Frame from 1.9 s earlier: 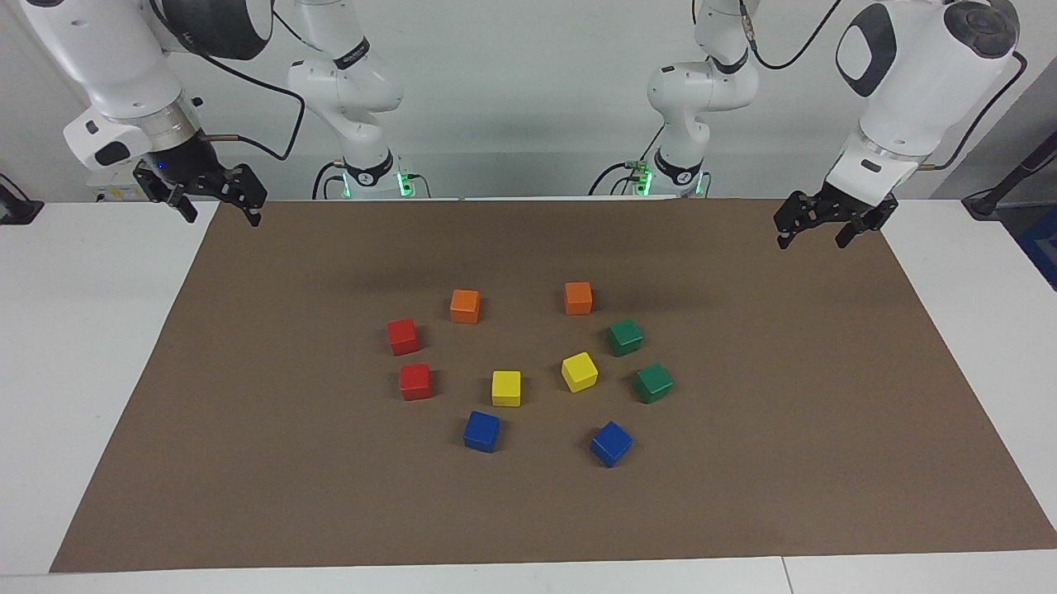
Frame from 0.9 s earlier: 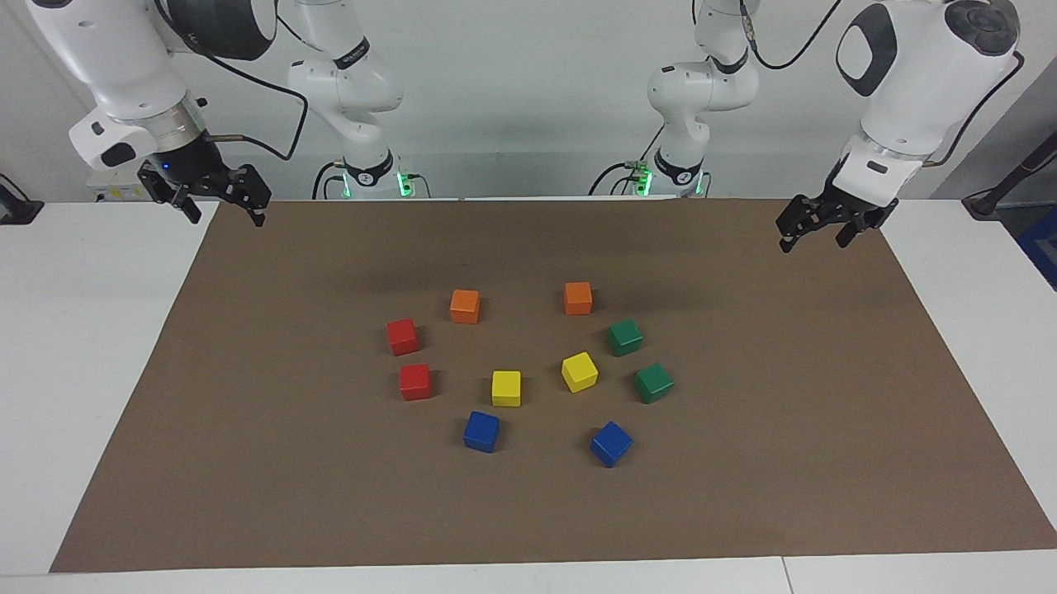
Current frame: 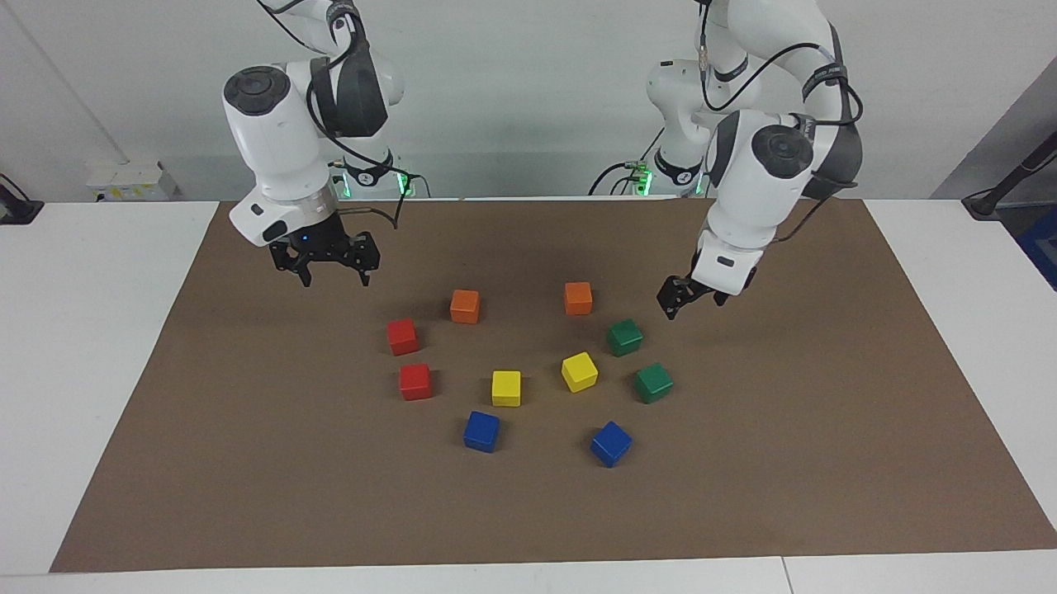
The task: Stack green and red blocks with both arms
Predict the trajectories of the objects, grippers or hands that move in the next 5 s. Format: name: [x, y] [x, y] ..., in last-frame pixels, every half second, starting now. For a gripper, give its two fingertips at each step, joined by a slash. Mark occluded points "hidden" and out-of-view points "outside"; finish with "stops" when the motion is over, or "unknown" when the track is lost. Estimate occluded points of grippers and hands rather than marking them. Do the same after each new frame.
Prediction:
red block: [403, 337] [403, 337] [403, 337] [403, 337] [403, 337] [403, 337] [403, 337] [403, 337] [403, 337] [401, 335] [366, 346]
green block: [624, 337] [624, 337] [624, 337] [624, 337] [624, 337] [625, 337] [657, 332] [773, 322] [793, 342] [786, 348] [782, 349]
robot's left gripper: [663, 319]/[706, 305] [629, 331]/[668, 314] [605, 343]/[643, 328] [607, 346]/[645, 331] [607, 347]/[644, 332] [609, 346]/[639, 334] [631, 338]/[653, 328] [751, 323]/[776, 317] [784, 342]/[808, 337] [770, 351]/[794, 348] [767, 352]/[792, 350]
robot's right gripper: [312, 284]/[365, 284] [340, 294]/[391, 289] [355, 314]/[404, 308] [364, 332]/[411, 325] [375, 336]/[421, 329] [377, 340]/[422, 332] [377, 340]/[423, 332] [379, 343]/[423, 335] [385, 347]/[421, 342] [383, 342]/[411, 340] [289, 347]/[318, 349]

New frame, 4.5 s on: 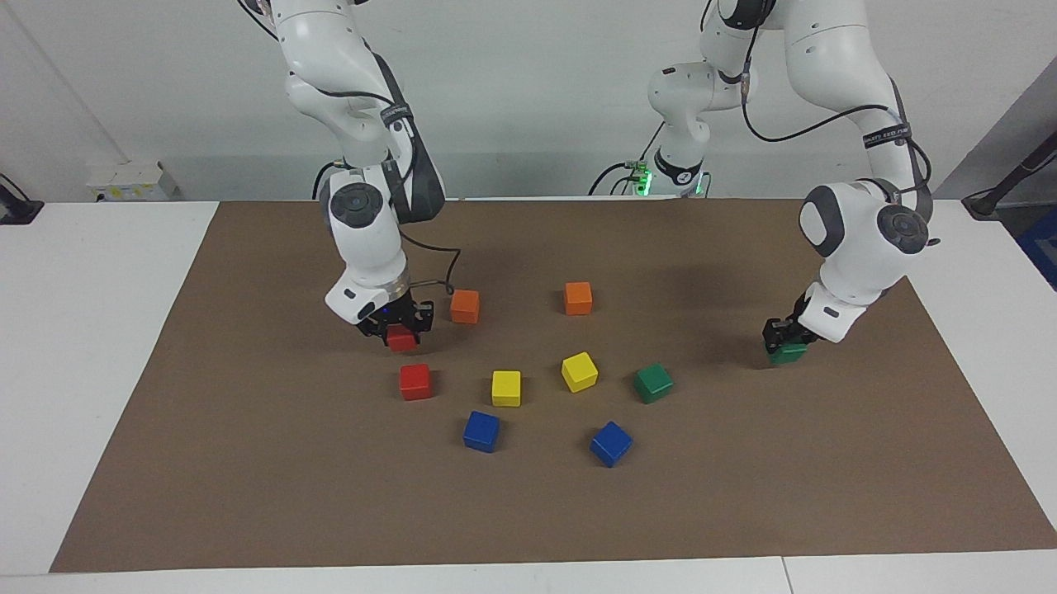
red block: [401, 335] [365, 347] [329, 358] [298, 368] stops
green block: [652, 383] [652, 383] [652, 383] [652, 383] [652, 383] [652, 383] [652, 383] [652, 383] [652, 383] [652, 383] [690, 365]
robot's left gripper: [770, 351]/[794, 348] [767, 352]/[792, 350] [763, 352]/[787, 349] [762, 352]/[787, 349] [766, 355]/[808, 349] [725, 371]/[765, 356] [658, 394]/[696, 374] [652, 398]/[691, 378] [636, 396]/[673, 376] [632, 394]/[666, 375] [667, 371]/[689, 359]
robot's right gripper: [382, 341]/[410, 339] [288, 348]/[317, 349] [288, 368]/[316, 370] [288, 372]/[315, 374] [283, 373]/[310, 374] [276, 369]/[323, 371] [299, 341]/[354, 337] [360, 353]/[414, 346] [378, 378]/[430, 372] [387, 379]/[436, 374] [387, 379]/[435, 374]

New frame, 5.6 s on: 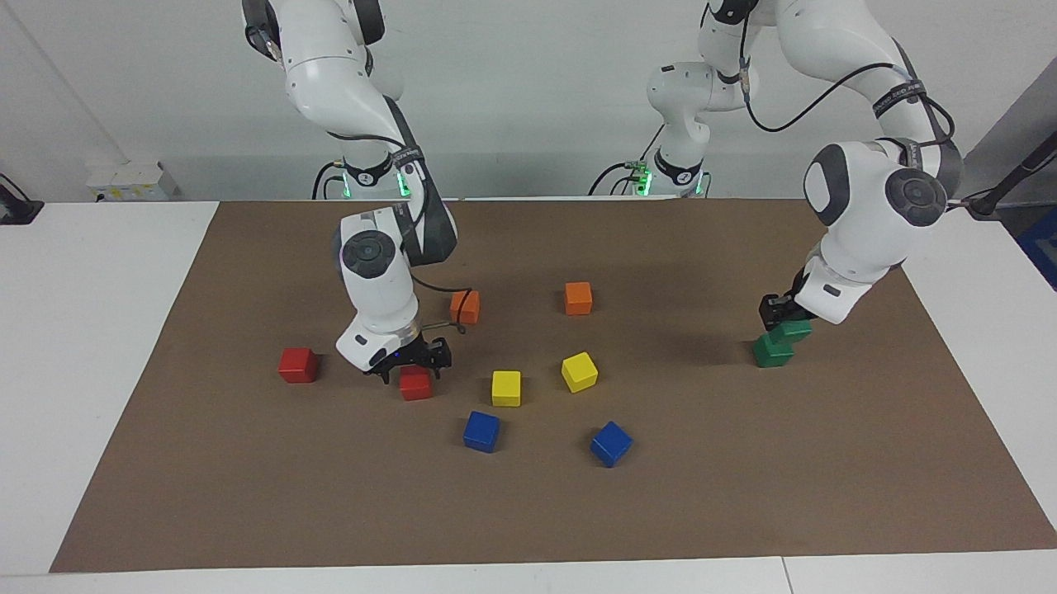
red block: [415, 381] [415, 381] [343, 355] [301, 332] [275, 329] [278, 334] [284, 345] [287, 351] stops
robot's left gripper: [778, 324]/[805, 321] [778, 332]/[803, 330] [776, 332]/[801, 330] [773, 333]/[798, 331] [772, 335]/[796, 333] [770, 335]/[795, 333] [765, 334]/[807, 331] [778, 322]/[821, 318] [800, 255]/[847, 252] [800, 238]/[848, 235] [789, 245]/[838, 243]
robot's right gripper: [388, 380]/[435, 376] [401, 381]/[428, 380] [357, 366]/[386, 366] [287, 327]/[317, 328] [263, 324]/[292, 326] [268, 331]/[296, 333] [275, 343]/[303, 344] [275, 348]/[303, 349] [276, 348]/[304, 349] [277, 349]/[305, 350] [268, 347]/[311, 349]

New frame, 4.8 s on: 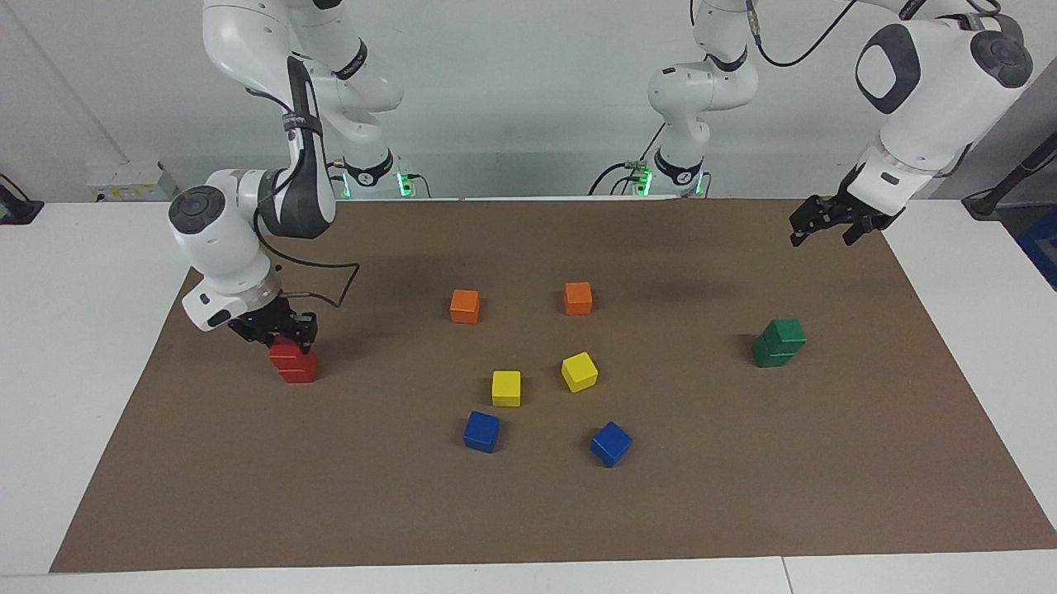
robot's right gripper: [277, 349]/[305, 350] [265, 346]/[313, 348] [261, 348]/[310, 349] [252, 327]/[305, 327] [230, 237]/[290, 237] [218, 209]/[279, 210] [207, 210]/[267, 212] [215, 209]/[273, 209] [219, 207]/[276, 206] [217, 201]/[274, 202] [207, 199]/[265, 203]

